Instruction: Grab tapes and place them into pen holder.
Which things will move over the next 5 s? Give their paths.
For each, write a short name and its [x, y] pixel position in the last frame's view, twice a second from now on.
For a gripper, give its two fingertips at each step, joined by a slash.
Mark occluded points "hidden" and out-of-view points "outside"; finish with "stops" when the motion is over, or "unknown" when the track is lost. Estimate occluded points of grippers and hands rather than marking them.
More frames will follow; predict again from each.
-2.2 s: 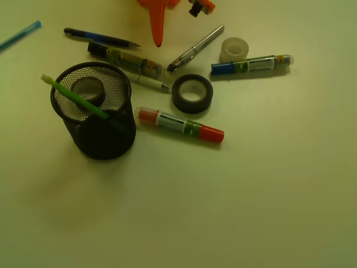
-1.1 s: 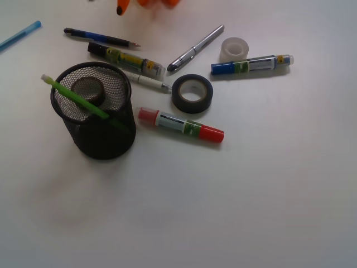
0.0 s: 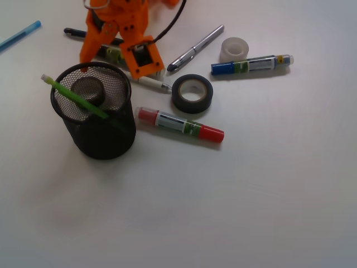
small black tape roll: [88, 92] [88, 92] [88, 92] [95, 88] [107, 80] [96, 49] [83, 23] [90, 46] [103, 82] [108, 97] [107, 98]
white pen: [132, 76] [132, 76] [133, 75] [133, 73] [135, 70] stops
gripper: [129, 61]/[98, 73] [117, 67]/[88, 77] [122, 78]/[95, 88] [126, 79]/[104, 88] [126, 77]/[125, 78] [114, 52]/[113, 52] [103, 39]/[101, 39] [99, 80]/[97, 80] [107, 79]/[89, 82] [109, 79]/[82, 82] [182, 50]/[174, 62]

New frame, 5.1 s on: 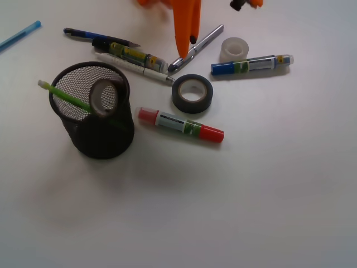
small black tape roll: [107, 98] [107, 98] [107, 98] [107, 98] [104, 106] [100, 119] [99, 124] [99, 124] [99, 124] hidden hidden
large black tape roll: [192, 94] [192, 94] [192, 94] [193, 96] [198, 94] [206, 89] [182, 72] [119, 51] [87, 72] [87, 98] [83, 106]
green mechanical pencil: [84, 106] [84, 106] [84, 106] [84, 106] [90, 105] [101, 103] [105, 102] [105, 102] [105, 103] [100, 103] [96, 103]
blue-capped marker: [252, 65] [252, 65] [252, 65] [255, 68] [257, 70] stops
gripper: [192, 48]/[184, 62] [199, 59]/[185, 74] [208, 65]/[195, 80] [209, 82]/[197, 98] [208, 81]/[199, 90] [208, 78]/[206, 81] [223, 62]/[221, 64] [123, 67]/[119, 66] [107, 88]/[103, 88] [108, 95]/[89, 98] [103, 59]/[83, 58]

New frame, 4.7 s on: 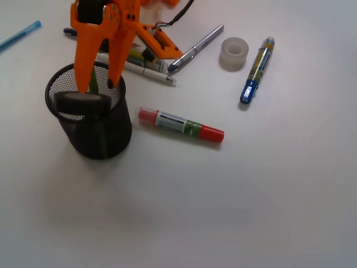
large black tape roll: [83, 105] [83, 106] [83, 106] [83, 106] [83, 106] [83, 106] [85, 112] [87, 119] [89, 124] stops
clear tape roll: [234, 52] [234, 52] [234, 52] [234, 52] [234, 52] [234, 52] [231, 48] [228, 44] [223, 36] [173, 36] [105, 40]
green mechanical pencil: [96, 103] [96, 103] [96, 103] [96, 103] [96, 103] [96, 103] [86, 107] [75, 111] [70, 117] stops
gripper: [110, 95]/[90, 99] [111, 49]/[92, 51] [179, 38]/[160, 46] [209, 50]/[191, 57] [239, 44]/[222, 51] [229, 52]/[212, 58] [243, 72]/[235, 76] [241, 71]/[238, 73] [216, 46]/[214, 48] [177, 47]/[175, 47] [95, 60]/[92, 59]

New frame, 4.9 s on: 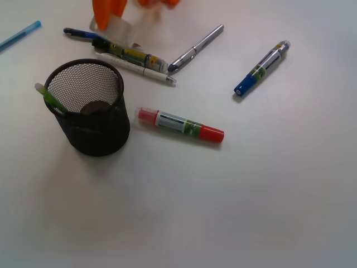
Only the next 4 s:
clear tape roll: [112, 30] [77, 77] [87, 95] [92, 103] [93, 104] stops
green mechanical pencil: [70, 116] [70, 116] [69, 117] [71, 118] [74, 119] [78, 120] stops
gripper: [108, 46]/[105, 45] [67, 89]/[64, 89] [73, 90]/[56, 89] [80, 70]/[45, 71] [129, 15]/[114, 14] [144, 34]/[138, 29] [147, 39]/[138, 44] [151, 40]/[149, 42] unknown

